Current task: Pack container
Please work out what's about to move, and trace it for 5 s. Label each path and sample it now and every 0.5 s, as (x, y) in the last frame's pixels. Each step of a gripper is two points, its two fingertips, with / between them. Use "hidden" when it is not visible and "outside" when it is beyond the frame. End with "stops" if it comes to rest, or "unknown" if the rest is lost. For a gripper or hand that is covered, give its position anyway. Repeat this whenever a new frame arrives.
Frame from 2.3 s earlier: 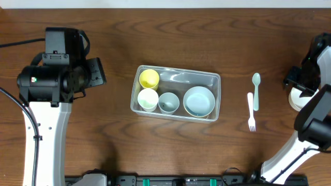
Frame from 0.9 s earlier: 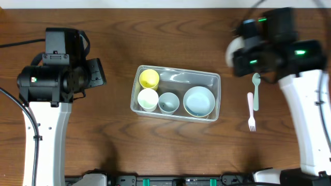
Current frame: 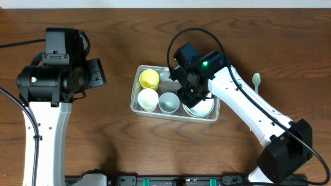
white bowl: (199, 101) (199, 101) (199, 101) (199, 101) (200, 101) (200, 99) (204, 100) (207, 101) stops
clear plastic container: (176, 94) (176, 94) (176, 94) (176, 94) (176, 94) (176, 94) (179, 95) (184, 96) stops
yellow cup: (149, 80) (149, 80) (149, 80) (149, 80) (149, 80) (149, 80) (153, 81) (157, 81) stops
white cup: (148, 100) (148, 100) (148, 100) (148, 100) (148, 100) (148, 100) (152, 101) (156, 101) stops
grey cup: (169, 103) (169, 103) (169, 103) (169, 103) (169, 103) (169, 103) (172, 104) (176, 105) stops
light blue bowl: (199, 102) (199, 102) (199, 102) (199, 102) (199, 102) (199, 100) (203, 101) (207, 102) stops
robot's right gripper: (186, 102)/(190, 99) (192, 97)/(195, 95) (188, 98)/(193, 94) (183, 99)/(189, 97) (185, 103)/(189, 101) (187, 103)/(187, 103) (193, 104)/(193, 104) (196, 106)/(196, 106) (196, 110)/(199, 108) (194, 95)/(202, 92) (262, 55)/(281, 60)

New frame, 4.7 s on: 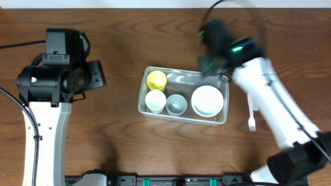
mint green spoon: (256, 90) (256, 90) (256, 90) (256, 90) (256, 90) (255, 89) (257, 77) (219, 68) (190, 73) (185, 83) (182, 88)
robot's right gripper: (212, 61)/(228, 59) (261, 67)/(280, 73) (251, 85)/(268, 89) (250, 91)/(260, 94) (252, 88)/(259, 90) (255, 87)/(257, 88) (257, 84)/(258, 84) (213, 52)/(214, 51) (183, 73)/(184, 71) (184, 79)/(189, 66) (203, 63)/(219, 53)

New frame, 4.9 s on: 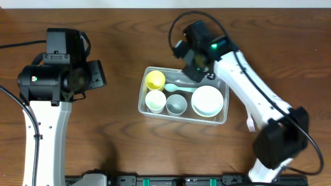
pale pink fork: (249, 112) (249, 112) (249, 112) (249, 112) (248, 112) (247, 112) (247, 110) (241, 51) (214, 68) (186, 86) (187, 86)
robot's right gripper: (192, 72)/(203, 61) (262, 68)/(285, 73) (242, 106)/(264, 110) (237, 110)/(257, 114) (244, 112)/(251, 113) (245, 112)/(249, 113) (247, 110)/(248, 110) (236, 53)/(237, 53) (189, 75)/(189, 74) (185, 85)/(189, 72) (203, 65)/(227, 50)

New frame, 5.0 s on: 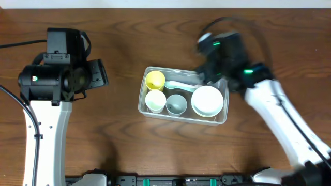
robot's left gripper: (81, 76)/(103, 72) (96, 72)/(124, 71) (92, 71)/(122, 69) (82, 107)/(113, 105) (83, 125)/(112, 121) (83, 125)/(112, 121) (83, 125)/(112, 121) (83, 125)/(112, 121) (83, 125)/(112, 121) (83, 125)/(112, 121) (81, 134)/(110, 129)
robot's right gripper: (203, 65)/(227, 50) (243, 57)/(272, 55) (247, 63)/(277, 63) (250, 103)/(281, 106) (251, 114)/(281, 120) (250, 116)/(280, 122) (252, 122)/(280, 127) (249, 98)/(276, 100) (242, 102)/(269, 104) stops

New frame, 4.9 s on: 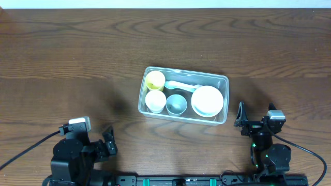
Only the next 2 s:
robot's left gripper: (82, 132)/(111, 128) (83, 110)/(111, 107) (86, 106)/(114, 104) stops

